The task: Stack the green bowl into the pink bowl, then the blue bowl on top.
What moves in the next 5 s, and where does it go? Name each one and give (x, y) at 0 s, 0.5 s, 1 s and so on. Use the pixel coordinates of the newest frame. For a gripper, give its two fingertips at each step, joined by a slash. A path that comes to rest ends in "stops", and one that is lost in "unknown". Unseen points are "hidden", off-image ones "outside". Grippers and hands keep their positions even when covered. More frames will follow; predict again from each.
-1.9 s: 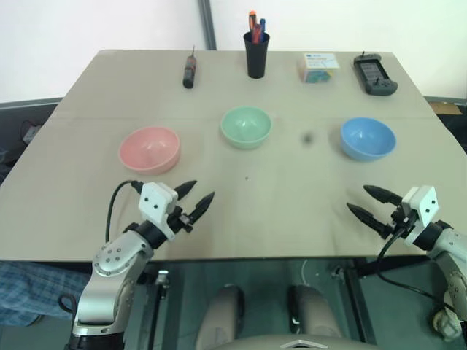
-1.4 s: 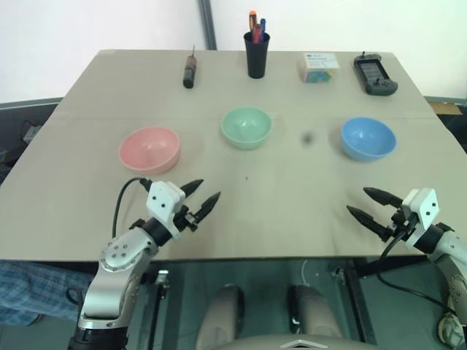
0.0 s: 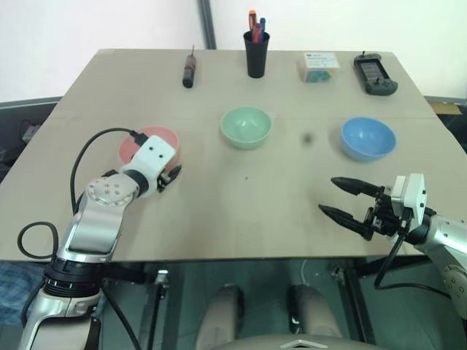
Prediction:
pink bowl: (150, 150) (147, 149) (181, 152) (225, 161) (244, 169) (247, 172) (245, 172) (244, 173) (241, 173) (237, 176) (234, 178)
left gripper: (158, 152)/(182, 166) (165, 157)/(178, 166) (197, 167)/(203, 173) (232, 183)/(237, 189) (251, 179)/(252, 204) (229, 155)/(242, 187) (185, 147)/(212, 171) (142, 152)/(177, 169) (140, 158)/(175, 174) (142, 155)/(177, 173) (147, 153)/(182, 170)
right gripper: (331, 179)/(318, 205) (329, 180)/(316, 207) (329, 181)/(316, 209) (329, 183)/(316, 211) (330, 183)/(316, 211) (329, 172)/(318, 200) (310, 151)/(302, 177) (279, 127)/(275, 152) (262, 122)/(263, 144) (245, 126)/(250, 150) (243, 133)/(248, 146)

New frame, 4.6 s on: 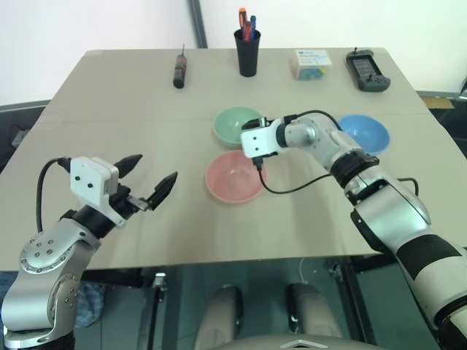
green bowl: (239, 128) (239, 128) (244, 115) (231, 132) (232, 148) (234, 173) (239, 175) stops
blue bowl: (363, 136) (363, 136) (363, 136) (363, 136) (363, 136) (363, 136) (367, 137) (368, 138) (378, 134) (338, 137) (277, 143)
left gripper: (143, 155)/(178, 172) (147, 152)/(182, 170) (151, 152)/(185, 170) (170, 152)/(198, 173) (183, 152)/(206, 176) (188, 154)/(208, 180) (209, 144)/(227, 171) (235, 137)/(251, 166) (239, 138)/(256, 166) (220, 142)/(237, 170) (189, 150)/(207, 177)
right gripper: (242, 128)/(247, 152) (244, 135)/(248, 144) (250, 137)/(252, 143) (242, 158)/(245, 164) (244, 175)/(246, 181) (242, 172)/(252, 197) (305, 149)/(306, 179) (359, 142)/(352, 168) (367, 147)/(363, 158) (331, 157)/(328, 164) (277, 168)/(276, 176)

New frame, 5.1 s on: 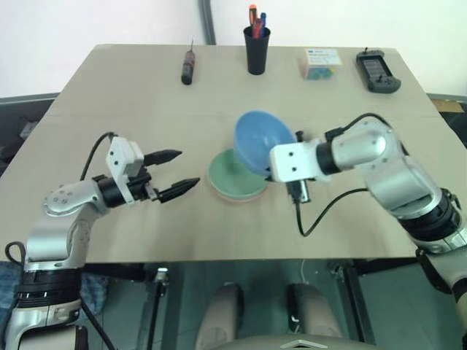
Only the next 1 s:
blue bowl: (265, 144) (250, 160) (242, 172)
right gripper: (266, 170)/(266, 179) (274, 155)/(269, 172) (293, 129)/(282, 156)

